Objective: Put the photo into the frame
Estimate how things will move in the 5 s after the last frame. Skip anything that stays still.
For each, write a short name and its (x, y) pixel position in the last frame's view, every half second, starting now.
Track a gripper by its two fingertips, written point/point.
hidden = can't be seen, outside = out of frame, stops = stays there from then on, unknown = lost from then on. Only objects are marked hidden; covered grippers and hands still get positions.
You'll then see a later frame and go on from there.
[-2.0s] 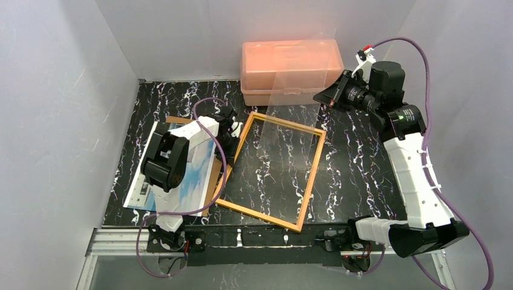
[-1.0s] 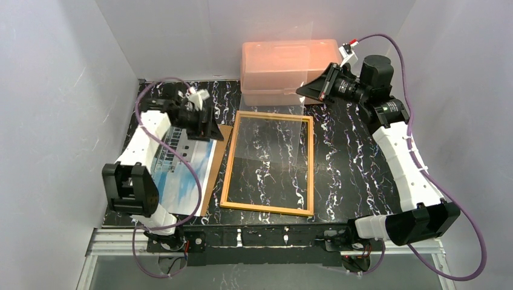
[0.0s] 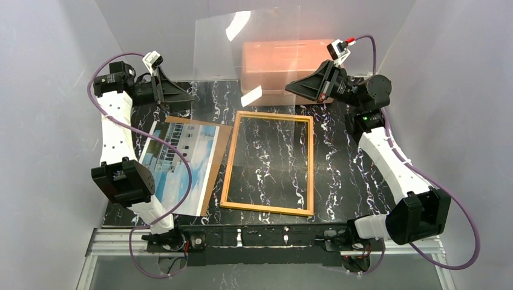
clear plastic sheet: (244, 87) (239, 93) (236, 97) (237, 104) (245, 117) (261, 148) (262, 153) (266, 150) (268, 150) (269, 150) (270, 153)
robot's left gripper: (196, 106)/(194, 98) (196, 102)/(195, 99) (196, 101)/(196, 101) (198, 103)/(198, 103) (204, 112)/(205, 103) (199, 138)/(210, 130) (206, 154)/(220, 152) (210, 160)/(220, 159) (214, 163)/(227, 163) (220, 164)/(227, 163) (222, 165)/(230, 164)
robot's right gripper: (286, 86)/(286, 86) (283, 91)/(283, 91) (282, 95)/(282, 95) (274, 100)/(274, 102) (273, 108)/(273, 108) (281, 143)/(281, 143) (281, 145)/(281, 145) (283, 142)/(283, 142) (285, 138)/(285, 138) (285, 139)/(285, 139) (288, 141)/(288, 141)

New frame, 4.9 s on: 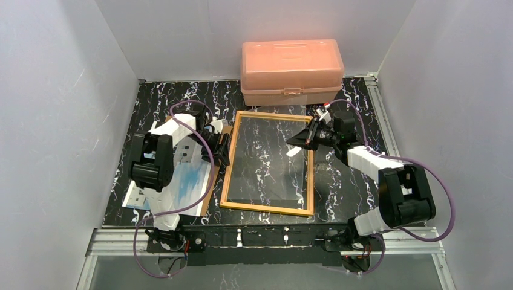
robot's right gripper: (288, 141)/(288, 141) (288, 145)/(288, 145) (289, 146)/(289, 146) (291, 152)/(291, 152) (292, 153)/(292, 153) (293, 152)/(293, 152) (294, 152)/(294, 152) (293, 143)/(293, 143) (291, 139)/(291, 139) stops

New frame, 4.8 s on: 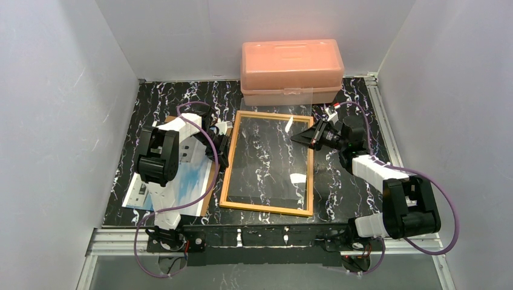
clear plastic sheet: (273, 147) (273, 150) (273, 155) (273, 155) (271, 158) (271, 159) (271, 159) (271, 161) stops
robot's right gripper: (292, 137)/(292, 137) (292, 140)/(292, 140) (292, 144)/(292, 144) (291, 145)/(291, 145) (290, 146)/(290, 146) (290, 147)/(290, 147) (291, 147)/(292, 148) (290, 148)/(298, 154) (292, 152)/(305, 158) (295, 155)/(309, 161) (296, 154)/(310, 160)

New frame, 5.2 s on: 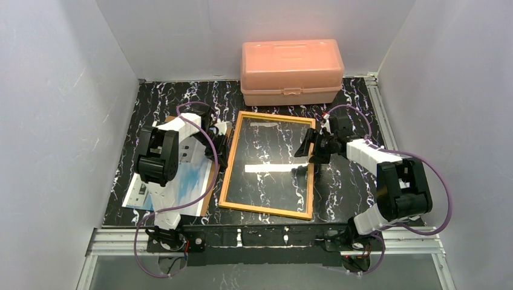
robot's left gripper: (228, 166)/(228, 166) (228, 165)/(228, 165) (227, 163)/(227, 163) (217, 155)/(218, 154) (221, 170)/(222, 170) (226, 175)/(226, 175) (231, 171)/(233, 171) (155, 142)/(175, 141) (132, 162)/(151, 157) (124, 169)/(140, 166) (129, 170)/(137, 169)
robot's right gripper: (295, 154)/(309, 160) (294, 155)/(308, 161) (289, 158)/(305, 161) (277, 154)/(294, 154) (309, 142)/(330, 149) (309, 148)/(327, 158) (299, 137)/(318, 146) (226, 152)/(246, 152) (203, 164)/(222, 164) stops

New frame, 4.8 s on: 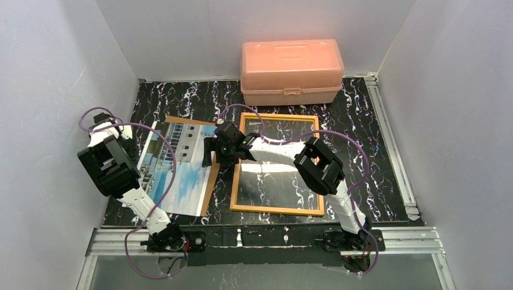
photo of building and sky: (175, 167) (176, 167) (178, 167) (178, 167) (178, 168) (178, 168) (178, 168) (180, 169) (181, 169) (186, 168) (191, 168)
robot's left gripper: (126, 168)/(135, 167) (131, 170)/(139, 169) (136, 171)/(144, 170) (145, 170)/(153, 169) (148, 166)/(155, 164) (142, 169)/(149, 167) (138, 171)/(146, 170) (143, 174)/(150, 172) (145, 173)/(153, 172) (157, 172)/(163, 171) (158, 172)/(164, 171)
robot's right gripper: (203, 164)/(222, 164) (203, 163)/(221, 163) (205, 160)/(223, 161) (208, 156)/(225, 158) (205, 159)/(222, 162) (206, 159)/(223, 162) (205, 159)/(222, 163) (205, 159)/(221, 163) (206, 159)/(222, 163) (206, 159)/(221, 163) (212, 159)/(227, 164)

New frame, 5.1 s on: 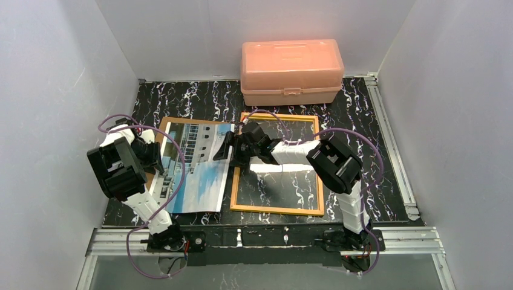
photo of building and sky: (192, 167) (190, 165) (190, 163) (192, 164) (196, 156) (199, 147) (199, 140) (186, 142) (181, 143) (176, 146) (173, 147)
robot's left gripper: (158, 172)/(163, 171) (158, 173)/(163, 171) (158, 173)/(163, 171) (158, 173)/(163, 171) (155, 166)/(164, 163) (145, 103)/(162, 97) (177, 103)/(192, 104) (171, 113)/(190, 114) (174, 108)/(193, 106) (181, 104)/(195, 104) (181, 104)/(189, 105)
robot's right gripper: (214, 158)/(229, 164) (213, 152)/(223, 162) (208, 144)/(215, 154) (212, 154)/(217, 157) (218, 152)/(218, 152) (216, 118)/(216, 118) (200, 134)/(200, 134) (189, 135)/(189, 135) (182, 134)/(182, 134) (179, 138)/(179, 138) (177, 138)/(177, 138)

